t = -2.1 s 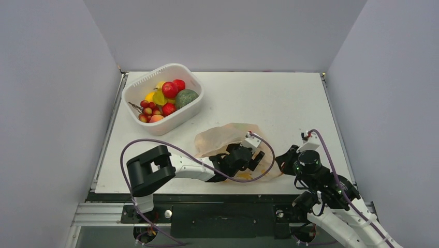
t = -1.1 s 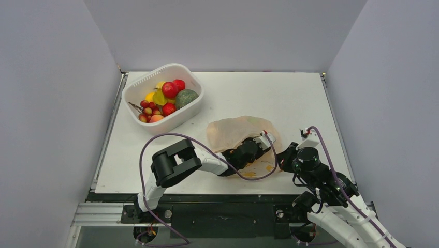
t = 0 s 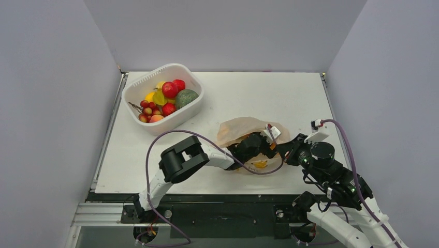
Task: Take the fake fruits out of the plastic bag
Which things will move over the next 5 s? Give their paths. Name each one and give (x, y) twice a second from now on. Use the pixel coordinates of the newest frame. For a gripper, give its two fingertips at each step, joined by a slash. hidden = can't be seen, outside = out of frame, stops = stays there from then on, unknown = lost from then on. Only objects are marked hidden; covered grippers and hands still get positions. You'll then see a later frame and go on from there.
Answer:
peach plastic bag: (252, 144) (258, 143) (256, 143) (254, 140) (250, 140) (250, 140) (248, 139) (234, 137) (234, 144) (232, 144) (237, 142)
yellow-orange mango: (271, 145) hidden (254, 147) (248, 165) (203, 107) (170, 95) (161, 109) (166, 111) stops
green and orange papaya: hidden hidden (263, 134) (249, 132) (248, 132) (248, 132) (248, 132) hidden hidden hidden hidden
robot's left gripper: (265, 131)/(279, 146) (261, 139)/(268, 146) (251, 143)/(258, 151) (236, 166)/(241, 174) (190, 104)/(199, 108) (161, 100)/(169, 97) (149, 104)/(168, 98) (192, 116)/(208, 124) (218, 154)/(232, 163) (222, 151)/(235, 155) (222, 143)/(238, 143)
robot's right gripper: (276, 146)/(277, 146) (285, 159)/(286, 160) (288, 160)/(290, 161) (284, 150)/(286, 150) (282, 148)/(283, 148) (282, 148)/(283, 148) (280, 147)/(281, 148) (257, 145)/(258, 145) (251, 161)/(252, 161) (253, 160)/(254, 160) (260, 156)/(261, 156)

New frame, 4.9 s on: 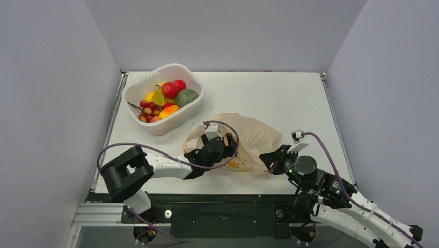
peach plastic bag: (235, 143) (249, 138) (251, 138) (218, 142) (214, 146) (211, 142) (219, 146) (227, 145) (232, 143) (236, 140) (236, 138)
bumpy round green fruit: hidden hidden hidden (230, 153) hidden (226, 147) hidden hidden hidden (234, 140) (183, 103)
robot's left gripper: (222, 144)/(237, 144) (236, 123)/(254, 118) (237, 128)/(255, 125) (202, 125)/(221, 123) (204, 137)/(223, 136) (204, 144)/(219, 144) (213, 145)/(231, 149) (228, 133)/(247, 136) (236, 135)/(249, 137) (238, 137)/(249, 140) (186, 98)/(200, 99)
robot's right gripper: (260, 156)/(261, 156) (259, 157)/(260, 157) (255, 159)/(257, 159) (252, 170)/(262, 167) (224, 159)/(241, 144) (237, 148)/(238, 147) (238, 160)/(239, 160) (239, 160)/(240, 159) (247, 159)/(248, 159) (255, 151)/(257, 151) (263, 144)/(265, 144)

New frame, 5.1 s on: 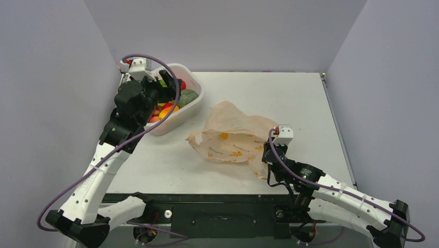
peach plastic bag: (236, 138) (237, 138) (235, 140) (229, 142) (224, 148) (225, 149) (231, 148) (227, 149) (226, 149) (228, 149) (233, 142)
bumpy round green fruit: (164, 84) (155, 89) (155, 98) (157, 106) stops
robot's left gripper: (165, 82)/(182, 81) (145, 86)/(160, 81) (138, 103)/(154, 93) (180, 121)/(191, 124) (215, 162)/(221, 165) (217, 152)/(230, 150) (220, 146)/(233, 140) (215, 147)/(228, 142) (218, 151)/(230, 145) (230, 145)/(240, 137) (240, 125)/(242, 124)
robot's right gripper: (265, 144)/(267, 144) (267, 143)/(268, 143) (265, 143)/(266, 143) (243, 147)/(244, 147) (238, 158)/(239, 157) (239, 159)/(240, 158) (251, 160)/(255, 158) (245, 147)/(265, 140) (240, 149)/(241, 148) (238, 150)/(239, 149) (240, 152)/(241, 152)

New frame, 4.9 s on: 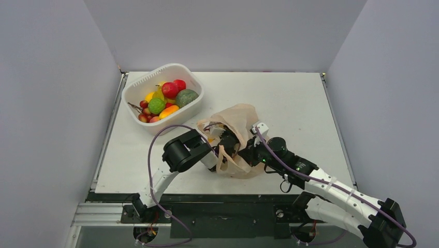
peach plastic bag: (234, 141) (224, 145) (209, 157) (216, 158) (224, 159) (233, 161) (242, 160) (236, 159) (226, 162) stops
green and orange papaya: hidden hidden hidden (227, 164) hidden hidden (244, 166) (237, 167) (226, 170) stops
robot's left gripper: (241, 126)/(244, 123) (213, 130)/(214, 129) (209, 148)/(212, 147) (215, 156)/(223, 150) (223, 159)/(231, 152) (236, 162)/(246, 158) (226, 160)/(240, 158) (222, 164)/(235, 163) (216, 160)/(228, 159) (209, 163)/(223, 159) (214, 172)/(227, 162)
robot's right gripper: (238, 153)/(239, 152) (245, 155)/(247, 154) (220, 162)/(221, 161) (230, 168)/(231, 167) (231, 169)/(232, 168) (233, 168)/(233, 167) (252, 166)/(253, 166) (246, 160)/(247, 161) (224, 161)/(224, 161) (231, 156)/(232, 156) (236, 168)/(237, 168)

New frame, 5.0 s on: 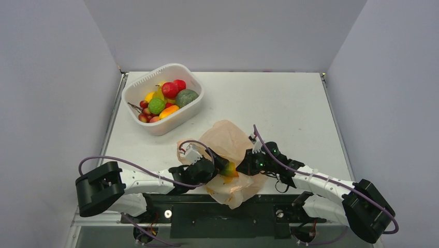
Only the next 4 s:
peach plastic bag: (226, 162) (227, 160) (229, 154) (241, 146) (256, 141) (261, 139) stops
green and orange papaya: (226, 169) (227, 165) (226, 163) (224, 163) (196, 115) (169, 98) stops
robot's left gripper: (215, 171)/(228, 160) (217, 170)/(226, 155) (216, 166)/(223, 158) (220, 159)/(225, 158) (189, 103)/(199, 102) (156, 94)/(166, 89) (154, 96)/(169, 90) (140, 85)/(156, 77) (116, 83)/(136, 77)
robot's right gripper: (236, 168)/(237, 168) (238, 168)/(239, 168) (240, 164)/(241, 163) (252, 149)/(253, 149) (266, 141)/(267, 141) (269, 141)/(270, 141) (269, 141)/(271, 141) (263, 132)/(281, 134) (286, 117)/(309, 119)

